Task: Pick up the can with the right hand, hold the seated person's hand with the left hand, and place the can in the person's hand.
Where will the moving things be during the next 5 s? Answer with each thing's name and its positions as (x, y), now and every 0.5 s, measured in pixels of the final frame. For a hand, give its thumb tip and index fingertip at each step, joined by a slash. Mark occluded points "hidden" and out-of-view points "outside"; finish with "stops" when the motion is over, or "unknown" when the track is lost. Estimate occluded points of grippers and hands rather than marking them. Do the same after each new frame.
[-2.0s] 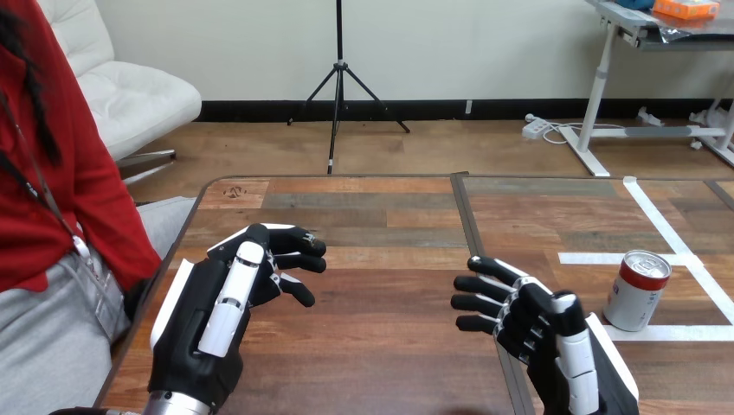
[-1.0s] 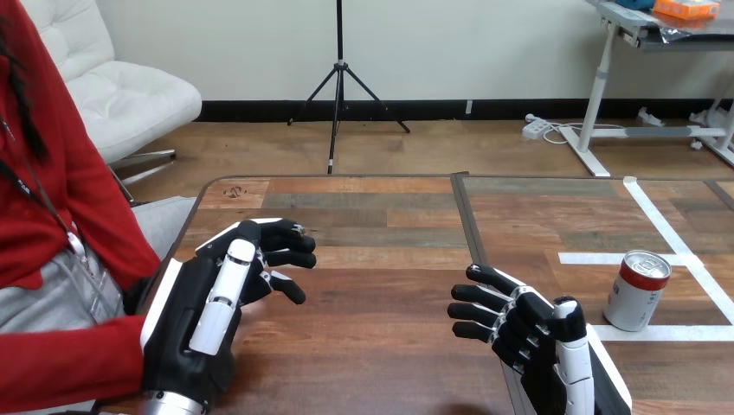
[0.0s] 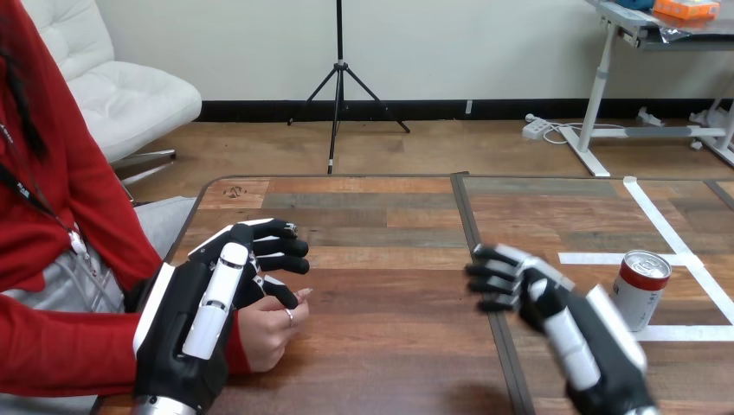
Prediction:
left robot hand: (242, 228)/(294, 229) (241, 233)/(299, 236) (242, 232)/(304, 238) (242, 231)/(306, 238) (245, 231)/(309, 240) (247, 232)/(309, 241) (247, 232)/(309, 242) stops
right robot hand: (534, 284)/(475, 251) (553, 238)/(513, 202) (583, 190)/(561, 152) (605, 162)/(601, 120) (600, 169)/(626, 118) (594, 186)/(633, 142) (590, 211)/(636, 172) (595, 235)/(641, 203) (598, 253)/(646, 225) (600, 270)/(651, 244) (601, 284)/(655, 255)

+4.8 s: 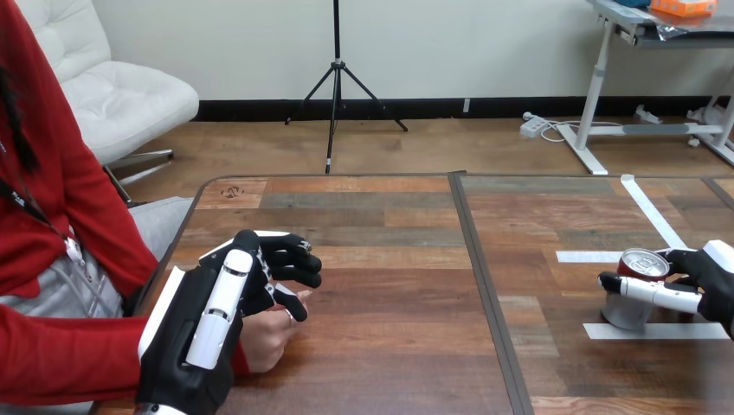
silver and red can: (637, 291) (637, 291) (637, 289) (639, 287) (635, 290) (627, 284) (620, 270) (605, 245) (586, 226) (578, 219) (577, 216)
left robot hand: (247, 235)/(309, 246) (247, 235)/(309, 248) (247, 235)/(309, 249) (247, 235)/(310, 250) (245, 235)/(309, 250) (244, 234)/(308, 250) (244, 233)/(307, 249) (243, 235)/(298, 238) (253, 241)/(278, 226) (261, 268)/(265, 226) (262, 306)/(261, 232)
right robot hand: (601, 280)/(654, 256) (602, 290)/(656, 255) (615, 304)/(657, 253) (617, 297)/(649, 248) (611, 297)/(647, 251) (604, 292)/(640, 246) (595, 279)/(634, 232) (581, 255)/(618, 207) (564, 239)/(596, 185) (556, 234)/(587, 177) (555, 232)/(586, 174)

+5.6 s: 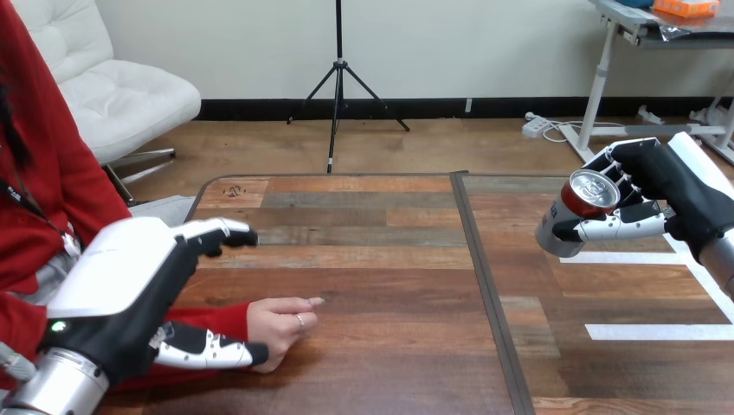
left robot hand: (264, 353)/(255, 238) (257, 371)/(252, 263) (247, 386)/(250, 283) (239, 392)/(249, 294) (235, 391)/(246, 297) (237, 384)/(244, 291) (240, 373)/(246, 282) (241, 364)/(248, 279) (239, 360)/(249, 283) (237, 360)/(248, 293) (236, 360)/(244, 300)
human hand: (321, 301)/(315, 320) (329, 307)/(322, 324) (335, 310)/(327, 327) (336, 311)/(328, 328) (334, 309)/(326, 326) (336, 312)/(328, 328) (340, 318)/(331, 333) stops

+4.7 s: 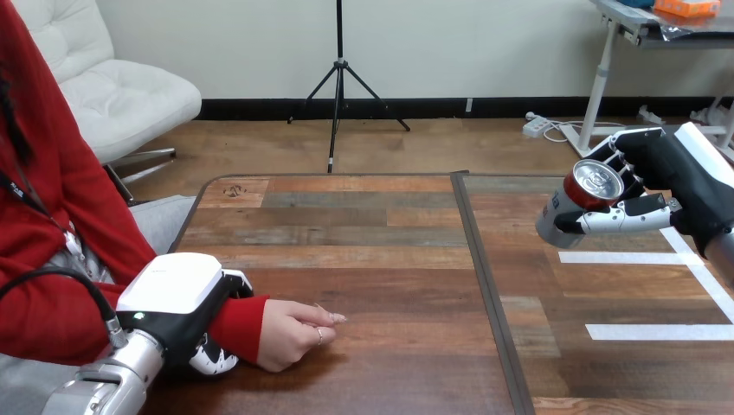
silver and red can: (578, 204) (577, 203) (577, 202) (577, 202) (578, 202) (580, 205) (574, 211) (554, 216) (527, 227) (501, 239) (483, 249)
left robot hand: (236, 360)/(248, 297) (235, 360)/(241, 301) (234, 360)/(237, 301) (232, 358)/(233, 299) (231, 358)/(227, 297) (231, 365)/(223, 299) (233, 359)/(222, 287) (236, 340)/(222, 269) (241, 336)/(226, 263) (247, 340)/(232, 266) (253, 346)/(240, 272)
right robot hand: (555, 222)/(584, 160) (554, 221)/(583, 159) (554, 220)/(583, 158) (554, 220)/(583, 158) (555, 221)/(584, 159) (557, 223)/(588, 162) (551, 227)/(583, 168) (532, 232)/(562, 174) (505, 242)/(533, 185) (480, 253)/(506, 197) (462, 264)/(487, 207)
human hand: (344, 319)/(334, 334) (342, 316)/(333, 331) (341, 314)/(330, 329) (337, 310)/(327, 326) (334, 307)/(325, 323) (333, 312)/(325, 329) (332, 301)/(328, 316) (332, 274)/(334, 289) (334, 267)/(345, 288) (337, 269)/(359, 302) (343, 273)/(369, 316)

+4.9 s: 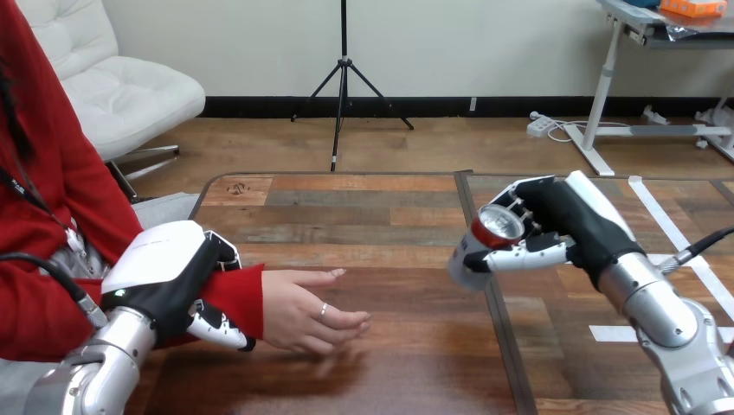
silver and red can: (485, 248) (473, 256) (459, 259) (445, 262) (430, 265) (420, 260) (413, 247) (407, 233) (404, 224) (404, 220) (405, 214)
left robot hand: (252, 345)/(239, 272) (258, 347)/(244, 275) (265, 342)/(250, 270) (273, 336)/(257, 264) (280, 328)/(264, 257) (289, 318)/(273, 249) (300, 308)/(283, 238) (310, 298)/(292, 228) (316, 292)/(297, 223) (318, 289)/(299, 220) (318, 284)/(300, 215)
right robot hand: (464, 263)/(490, 206) (454, 269)/(478, 212) (440, 272)/(465, 214) (426, 275)/(451, 217) (412, 278)/(436, 220) (401, 274)/(425, 216) (394, 262)/(417, 203) (386, 249)/(410, 188) (382, 240)/(405, 180) (381, 235)/(405, 176) (382, 230)/(405, 171)
human hand: (343, 273)/(367, 315) (345, 272)/(375, 320) (349, 266)/(382, 313) (354, 260)/(390, 309) (362, 254)/(399, 306) (370, 247)/(409, 300) (377, 234)/(418, 287) (383, 221)/(426, 271) (388, 218)/(426, 256) (388, 215)/(422, 250) (389, 210)/(422, 243)

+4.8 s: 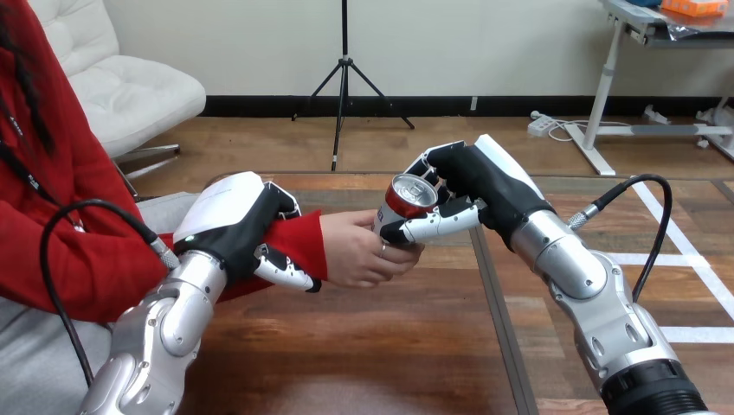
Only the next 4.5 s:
silver and red can: (405, 218) (405, 209) (406, 197) (408, 176) (411, 139) (383, 171) (346, 222) (310, 273) hidden hidden
left robot hand: (318, 287)/(299, 218) (319, 280)/(300, 211) (323, 268)/(306, 198) (337, 256)/(326, 179) (375, 225)/(352, 146) (389, 218)/(363, 138) (396, 219)/(370, 138) (404, 219)/(376, 138) (400, 236)/(370, 149) (383, 214)/(354, 147)
right robot hand: (382, 233)/(405, 174) (382, 225)/(406, 165) (382, 213)/(406, 153) (384, 191)/(408, 130) (377, 139)/(399, 93) (377, 116)/(388, 85) (379, 103)/(378, 85) (382, 89)/(367, 85) (388, 102)/(371, 90) (423, 129)/(385, 103)
human hand: (389, 213)/(422, 246) (389, 204)/(422, 237) (390, 192)/(424, 225) (390, 173)/(428, 204) (392, 147)/(439, 171) (364, 175)/(408, 202) (328, 218)/(366, 249) (292, 261)/(325, 297) (239, 265)/(265, 282) (225, 266)/(251, 285)

